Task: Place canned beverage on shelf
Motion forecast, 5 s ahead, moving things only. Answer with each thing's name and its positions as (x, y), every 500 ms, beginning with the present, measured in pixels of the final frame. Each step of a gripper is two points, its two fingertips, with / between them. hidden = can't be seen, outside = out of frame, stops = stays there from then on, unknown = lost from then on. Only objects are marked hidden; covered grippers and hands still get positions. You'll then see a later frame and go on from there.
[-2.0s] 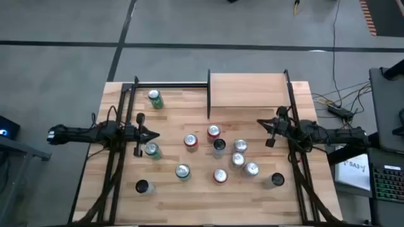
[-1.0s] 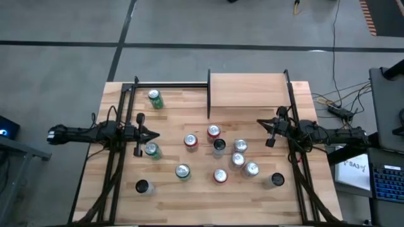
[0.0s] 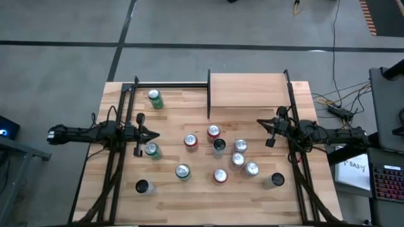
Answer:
robot's left gripper: (160, 135)/(160, 135) (160, 136)/(160, 136) (159, 134)/(159, 134) (143, 117)/(143, 117) (158, 116)/(158, 116) (180, 123)/(180, 123) (186, 128)/(186, 128) (190, 132)/(190, 132) (191, 135)/(191, 135) (182, 156)/(182, 156) (178, 168)/(178, 168)
robot's right gripper: (255, 122)/(255, 122) (255, 122)/(255, 122) (256, 118)/(257, 118) (258, 111)/(258, 111) (256, 112)/(256, 112) (257, 116)/(257, 116) stops

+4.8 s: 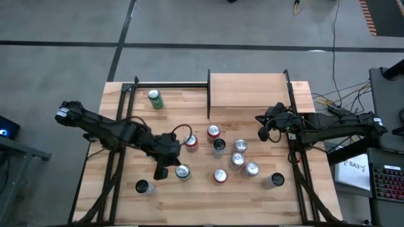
robot's left gripper: (179, 165)/(179, 165) (177, 168)/(177, 168) (179, 166)/(178, 171) (181, 164)/(179, 177) (182, 161)/(180, 178) (183, 161)/(181, 178) (184, 162)/(182, 178) (184, 162)/(183, 179) (185, 165)/(184, 181) (185, 166)/(184, 179) (185, 162)/(183, 176)

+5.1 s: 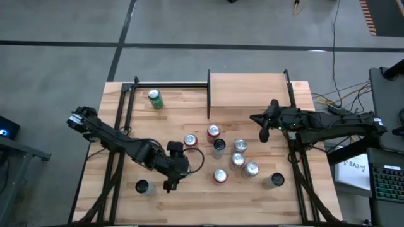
green soda can: (184, 169) (194, 161) (202, 141) (207, 125) (211, 109) (215, 99) (217, 97) (221, 93) (224, 90) stops
robot's left gripper: (187, 161)/(185, 175) (194, 154)/(190, 169) (201, 132)/(197, 147) (206, 101)/(203, 115) (212, 94)/(207, 108) (215, 92)/(208, 105) (218, 91)/(211, 103) (223, 87)/(217, 99) (225, 80)/(221, 93) (220, 77)/(223, 89) (217, 79)/(222, 89)
robot's right gripper: (249, 117)/(249, 117) (247, 124)/(247, 124) (245, 127)/(245, 127) (245, 128)/(245, 128) (245, 122)/(245, 122) (244, 123)/(244, 123) (246, 125)/(246, 125) stops

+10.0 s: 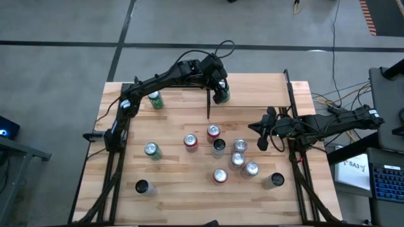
robot's left gripper: (220, 83)/(225, 93) (220, 83)/(225, 93) (220, 83)/(225, 93) (220, 83)/(226, 93) (220, 81)/(226, 94) (212, 68)/(218, 83) (207, 78)/(211, 95) (193, 90)/(197, 106) (190, 101)/(191, 115) (183, 100)/(185, 104) (186, 102)/(186, 103)
robot's right gripper: (248, 126)/(248, 126) (248, 126)/(248, 126) (248, 126)/(248, 126) (248, 126)/(248, 126) (248, 126)/(248, 126) (246, 125)/(246, 125) (237, 123)/(237, 123) (229, 114)/(229, 114) (223, 106)/(223, 106) (218, 103)/(219, 103) (222, 93)/(222, 93)

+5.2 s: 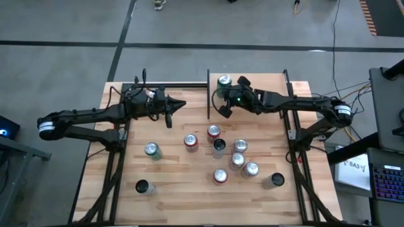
green soda can: (223, 86) (224, 83) (225, 80) (226, 78) (226, 76) stops
robot's left gripper: (186, 103)/(186, 103) (186, 103)/(186, 103) (187, 103)/(187, 103) (187, 103)/(187, 103) (186, 98)/(186, 98) (185, 97)/(185, 97) (179, 94)/(179, 94) (178, 99)/(178, 99) stops
robot's right gripper: (223, 92)/(223, 92) (221, 90)/(221, 90) (224, 86)/(224, 86) (225, 83)/(225, 83) (224, 85)/(224, 85) (221, 89)/(221, 89) (221, 89)/(221, 89) (219, 89)/(219, 89) (222, 85)/(222, 85) (225, 81)/(225, 81) (226, 79)/(226, 78)

